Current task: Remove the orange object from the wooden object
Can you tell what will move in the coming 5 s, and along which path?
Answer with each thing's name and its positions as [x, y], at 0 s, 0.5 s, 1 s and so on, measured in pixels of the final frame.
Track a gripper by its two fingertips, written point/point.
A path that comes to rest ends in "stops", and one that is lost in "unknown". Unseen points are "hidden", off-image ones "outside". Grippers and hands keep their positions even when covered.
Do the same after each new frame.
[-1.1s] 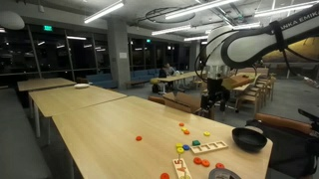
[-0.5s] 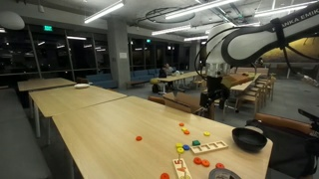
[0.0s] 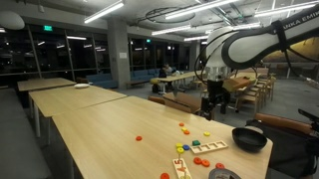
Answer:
gripper: [222, 114]/[209, 120] [227, 127]/[213, 133] [235, 149]/[218, 159] [226, 163]/[206, 173] [212, 173]/outside outside outside outside outside outside outside

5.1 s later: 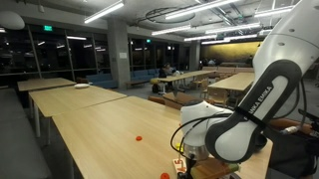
gripper: outside outside outside outside outside outside outside outside outside outside [214, 176]/outside

